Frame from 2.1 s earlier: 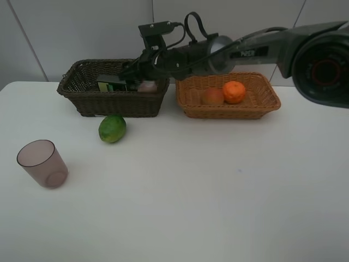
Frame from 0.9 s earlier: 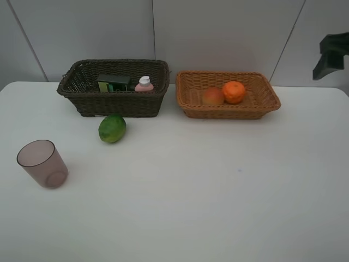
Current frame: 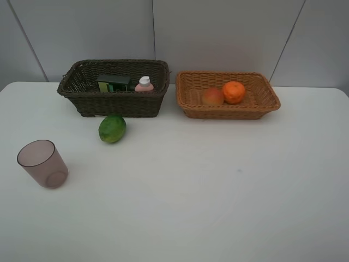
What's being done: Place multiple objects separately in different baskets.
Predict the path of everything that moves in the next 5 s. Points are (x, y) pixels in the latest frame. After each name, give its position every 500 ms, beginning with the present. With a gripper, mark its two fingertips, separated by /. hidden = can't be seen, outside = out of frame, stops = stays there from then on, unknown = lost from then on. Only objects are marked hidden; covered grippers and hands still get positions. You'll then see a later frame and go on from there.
left gripper: outside outside outside outside outside outside (35, 116)/(73, 125) (19, 141)/(57, 157) (29, 153)/(61, 171) (42, 158)/(71, 176) (49, 163)/(71, 177)

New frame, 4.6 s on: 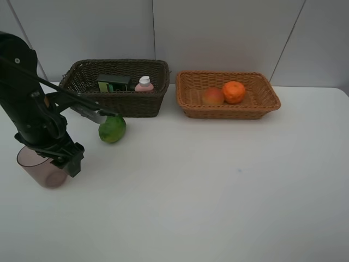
translucent mauve cup: (43, 163) (44, 161) (49, 159) (55, 135) (61, 96) (92, 58) (93, 59) (90, 67) (91, 73) (91, 79) (93, 84)
left gripper: (45, 159)/(73, 177) (50, 165)/(70, 177) (56, 167)/(66, 174) (64, 143)/(69, 147) (72, 101)/(78, 105) (102, 62)/(108, 65) (101, 63)/(107, 65) (95, 68)/(103, 71) (91, 72)/(103, 75) (88, 75)/(104, 78) (75, 80)/(110, 87)

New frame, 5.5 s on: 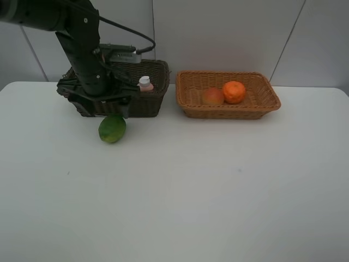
green lime: (112, 129) (112, 129) (112, 129) (112, 129) (111, 128) (108, 125) (115, 119) (152, 97) (189, 75) (195, 79) (194, 91)
left gripper: (91, 115)/(127, 118) (95, 128)/(129, 132) (96, 130)/(128, 135) (97, 133)/(128, 138) (96, 132)/(126, 138) (94, 130)/(123, 136) (102, 123)/(130, 130) (140, 100)/(167, 108) (179, 77)/(204, 87) (187, 81)/(208, 90) (184, 90)/(207, 97)

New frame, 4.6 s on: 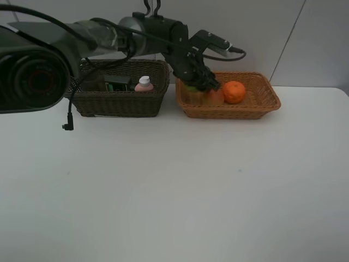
green lime: (194, 83) (194, 94) stops
left gripper: (186, 85)/(207, 93) (184, 91)/(208, 98) (163, 76)/(194, 86) (115, 54)/(146, 58) outside outside outside outside outside outside outside

